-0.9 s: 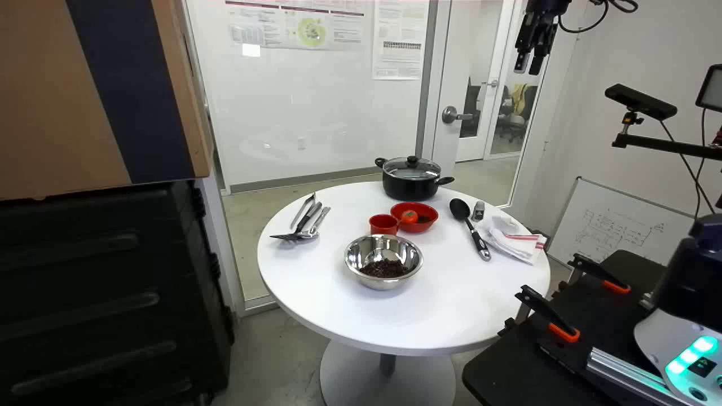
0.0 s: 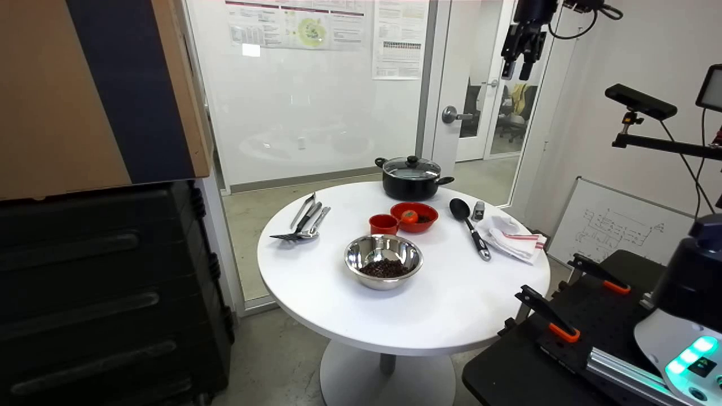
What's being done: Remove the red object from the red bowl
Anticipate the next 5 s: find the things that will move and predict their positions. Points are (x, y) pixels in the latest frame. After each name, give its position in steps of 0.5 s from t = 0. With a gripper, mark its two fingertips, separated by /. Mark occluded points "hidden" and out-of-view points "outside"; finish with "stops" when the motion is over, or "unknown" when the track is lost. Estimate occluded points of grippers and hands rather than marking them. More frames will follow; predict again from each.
gripper: (523, 80)/(507, 81) (485, 116)/(464, 120) (471, 131)/(449, 136) (468, 135)/(447, 139) (446, 153)/(426, 161) (433, 181)/(414, 191) (432, 189)/(413, 199) (432, 193)/(412, 202) (428, 196)/(408, 205) (422, 202)/(402, 210) (420, 207)/(401, 216)

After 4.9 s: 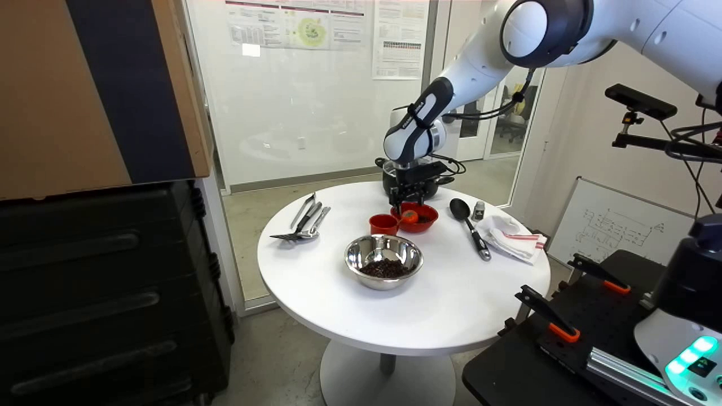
red tomato: (410, 218) (410, 218) (411, 217) (411, 216) (410, 211) (411, 198) (427, 208) (442, 217) (451, 236) (453, 248) (451, 257)
gripper: (420, 206)/(401, 215) (421, 210)/(401, 219) (423, 212)/(404, 220) (421, 215)/(407, 220) (418, 209)/(405, 215) (416, 194)/(407, 201) (431, 202)/(429, 211) (441, 209)/(447, 218) (447, 229)/(458, 237) (448, 246)/(461, 253) (447, 249)/(461, 255)

